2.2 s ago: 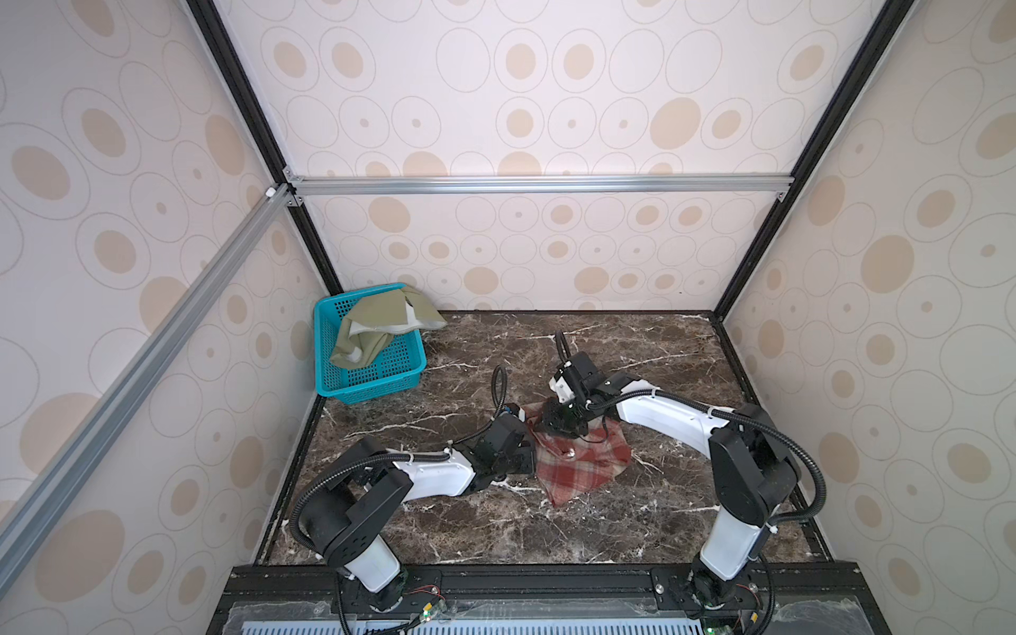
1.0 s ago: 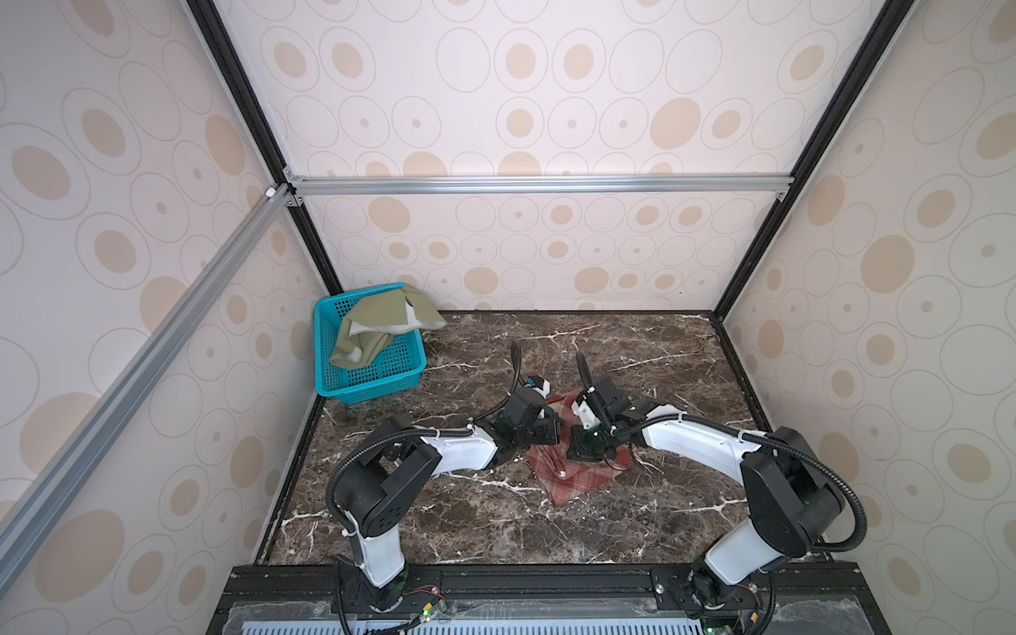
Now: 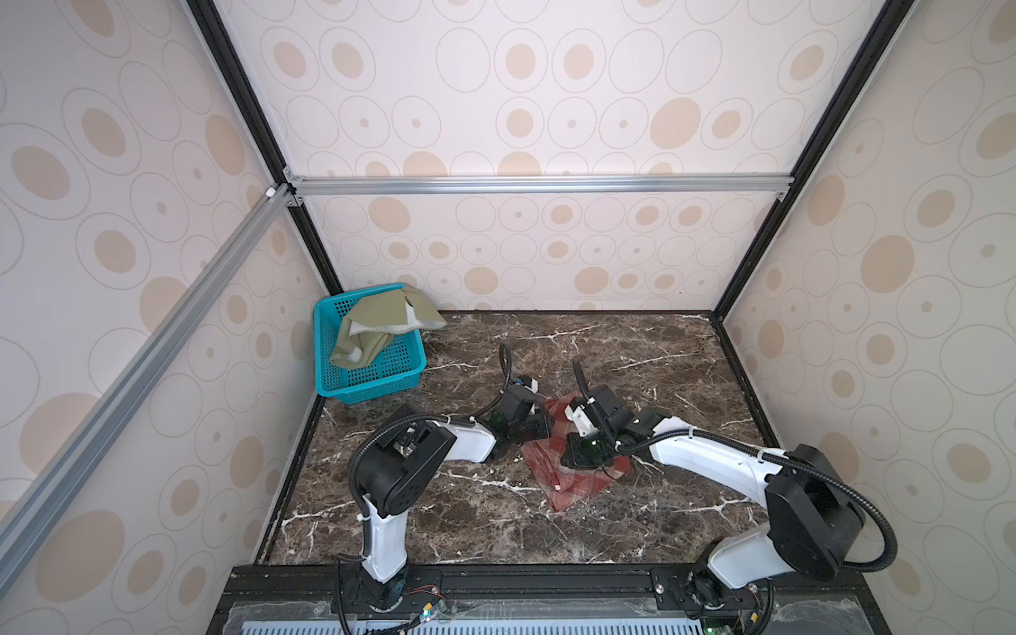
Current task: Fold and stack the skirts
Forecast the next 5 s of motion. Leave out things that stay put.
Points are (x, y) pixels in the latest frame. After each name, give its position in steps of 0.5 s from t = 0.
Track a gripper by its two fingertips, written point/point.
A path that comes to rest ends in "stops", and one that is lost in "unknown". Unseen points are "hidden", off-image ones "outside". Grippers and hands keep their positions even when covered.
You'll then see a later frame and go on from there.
red plaid skirt: (571, 454) (571, 454) (570, 452) (570, 451) (570, 452) (570, 451) (568, 449) (552, 446) (554, 442) stops
robot's left gripper: (553, 419)/(555, 419) (552, 420)/(553, 420) (553, 410)/(555, 410) (591, 426)/(593, 426) (602, 454)/(604, 454) (596, 464)/(598, 464) (576, 474)/(577, 474) (545, 464)/(546, 465) (534, 463)/(535, 463) (535, 452)/(536, 452) (525, 420)/(525, 420)
robot's right gripper: (562, 461)/(563, 462) (559, 481)/(559, 481) (564, 447)/(564, 447) (600, 408)/(600, 408) (588, 403)/(588, 403) (583, 407)/(583, 407) (589, 407)/(589, 407) (587, 401)/(587, 401) (575, 405)/(575, 405) (592, 411)/(592, 411) (594, 445)/(594, 445)

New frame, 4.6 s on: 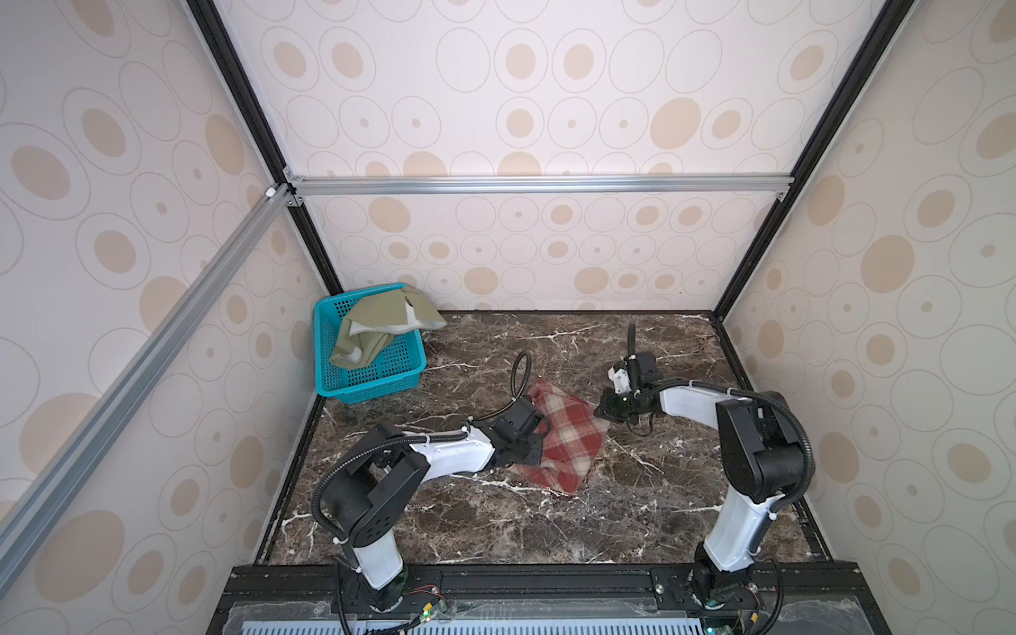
red plaid skirt: (556, 438) (551, 438) (547, 437) (543, 437) (542, 441) (541, 443) (541, 443) (541, 443) (541, 443) (543, 442) (568, 421)
robot's left gripper: (534, 447)/(534, 447) (526, 416)/(527, 416) (519, 444)/(523, 444) (511, 459)/(514, 458) (504, 452)/(509, 452) (535, 431)/(540, 431) (547, 437)/(550, 437) (548, 439)/(551, 439) (547, 438)/(550, 439) (548, 438)/(550, 438) (538, 416)/(541, 416)
robot's right gripper: (595, 414)/(595, 414) (588, 451)/(588, 451) (575, 429)/(575, 429) (572, 437)/(572, 437) (574, 446)/(574, 446) (585, 427)/(599, 437) (583, 436)/(598, 447) (575, 432)/(589, 442) (571, 439)/(580, 443) (573, 442)/(573, 442) (596, 415)/(597, 415)

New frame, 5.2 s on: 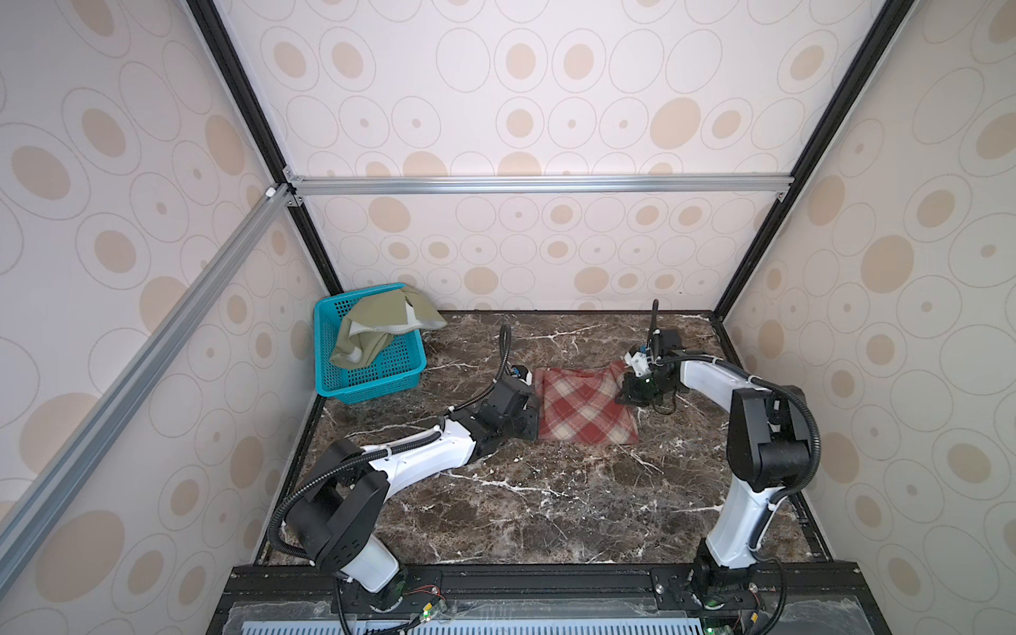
red plaid skirt: (586, 405) (617, 379) (637, 364) (649, 356) stops
robot's left gripper: (533, 414)/(536, 414) (528, 413)/(531, 413) (526, 407)/(529, 407) (527, 403)/(530, 403) (527, 405)/(530, 405) (514, 401)/(517, 401) (433, 356)/(454, 344) (354, 355)/(381, 331) (352, 340)/(376, 316) (372, 327)/(373, 325) (363, 291)/(363, 291)
robot's right gripper: (617, 400)/(617, 401) (651, 368)/(651, 368) (665, 362)/(665, 362) (679, 348)/(680, 348) (677, 345)/(687, 346) (681, 331)/(699, 334) (609, 365)/(628, 366) (577, 380)/(594, 379) (572, 369)/(589, 366) stops

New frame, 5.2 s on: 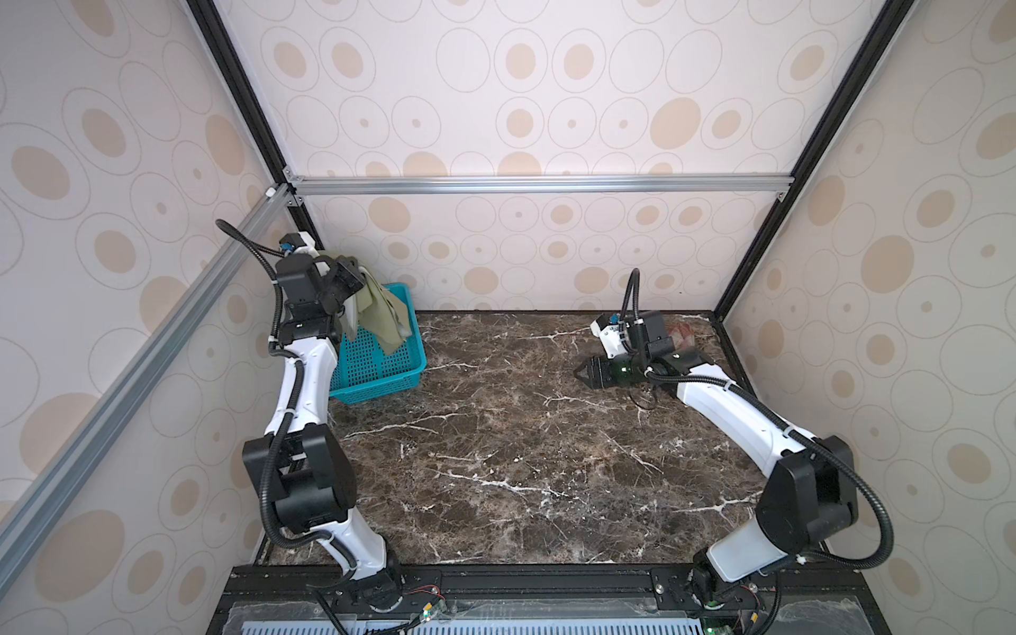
olive green skirt: (371, 306) (406, 270) (514, 367) (483, 430) (475, 428) (468, 427) (468, 427) (468, 427) (468, 427) (489, 415) (511, 403)
robot's left gripper: (355, 260)/(355, 260) (408, 228)/(408, 228) (484, 336)/(484, 336) (448, 407)/(472, 394) (469, 451)/(492, 441) (487, 449)/(507, 445) (494, 451)/(510, 449) (500, 451)/(501, 451) (494, 452)/(511, 452) (502, 455)/(502, 455) (500, 378)/(500, 378)
robot's right gripper: (575, 374)/(591, 371) (579, 385)/(595, 382) (585, 387)/(602, 384) (568, 404)/(585, 401) (551, 438)/(569, 434) (549, 441)/(566, 438) (548, 440)/(565, 438) (544, 438)/(560, 436) (545, 438)/(553, 437) (549, 437)/(549, 437) (568, 390)/(568, 390)

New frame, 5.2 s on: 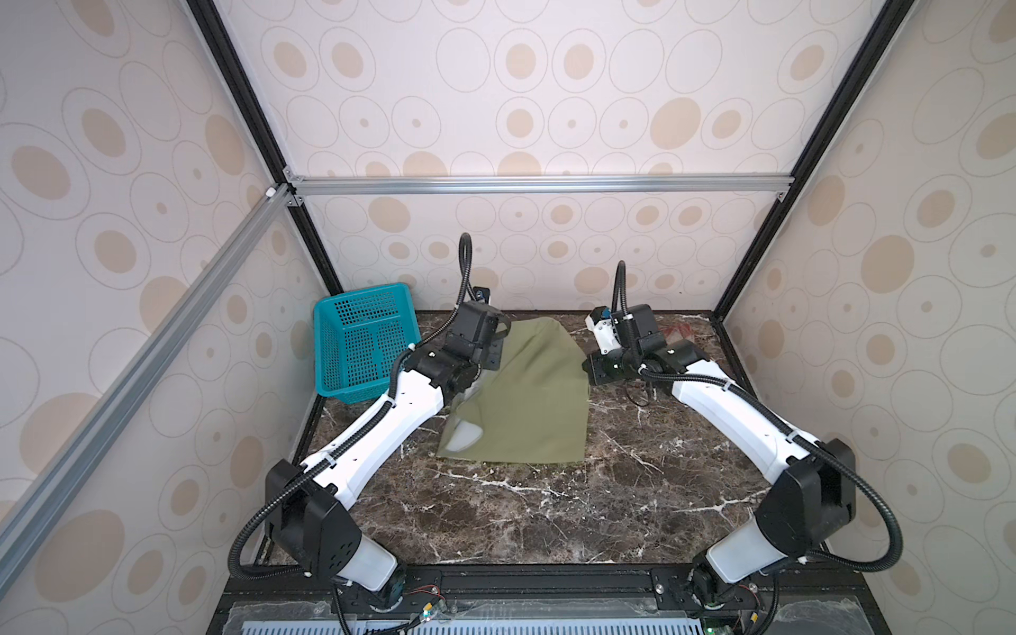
olive green skirt: (521, 397) (516, 382) (495, 376) (489, 367) (530, 416) (543, 425) stops
robot's left gripper: (480, 338)/(480, 338) (452, 310)/(452, 310) (434, 263)/(434, 263) (475, 246)/(475, 246) (539, 307)/(564, 313) (487, 397)/(513, 398) (461, 486)/(487, 483) (467, 484)/(492, 480) (477, 487)/(492, 484) (486, 484)/(498, 481) (488, 484)/(503, 481)
robot's right gripper: (584, 366)/(584, 366) (595, 372)/(595, 372) (569, 403)/(569, 402) (548, 425)/(549, 425) (581, 446)/(581, 446) (594, 450)/(594, 450) (589, 455)/(603, 456) (598, 481)/(625, 485) (605, 490)/(619, 494) (612, 496)/(612, 496) (617, 491)/(617, 491)

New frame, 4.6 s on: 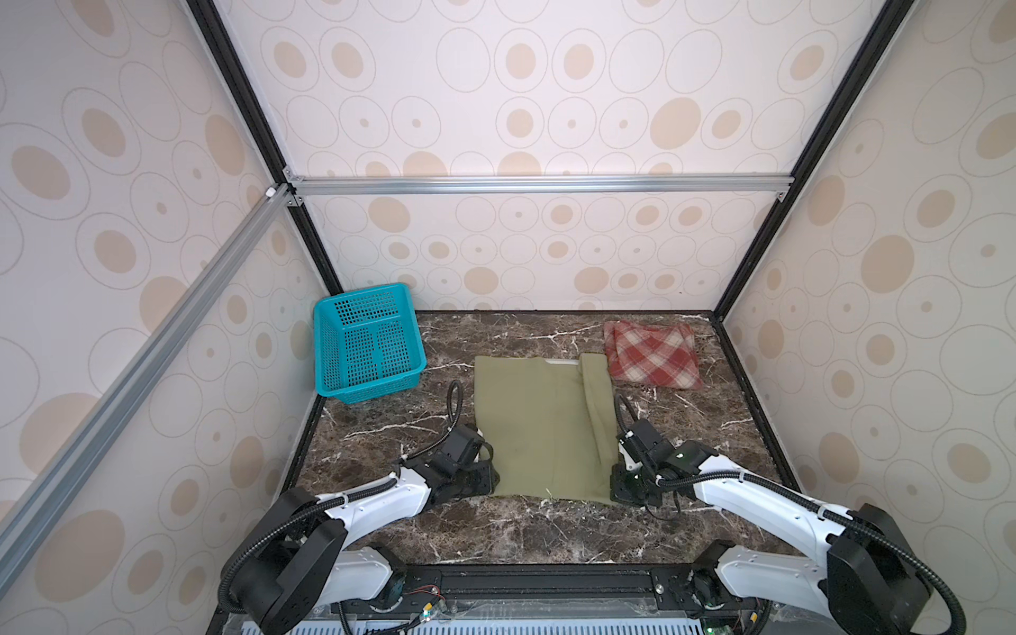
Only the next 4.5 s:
olive green skirt: (546, 427) (546, 427) (546, 427) (536, 392) (514, 356) (498, 328) (516, 338) (521, 405) stops
robot's left gripper: (489, 481)/(500, 479) (487, 486)/(502, 483) (504, 489)/(512, 488) (487, 417)/(488, 417) (447, 311)/(447, 311) (444, 258)/(444, 258) (463, 362)/(464, 362) (465, 476)/(490, 470) (489, 460)/(489, 460) (485, 481)/(485, 481)
robot's right gripper: (613, 496)/(613, 496) (616, 489)/(616, 489) (616, 485)/(616, 485) (604, 406)/(604, 406) (584, 320)/(584, 320) (570, 266)/(570, 266) (586, 357)/(586, 357) (599, 448)/(614, 455) (595, 439)/(595, 439) (595, 451)/(595, 451)

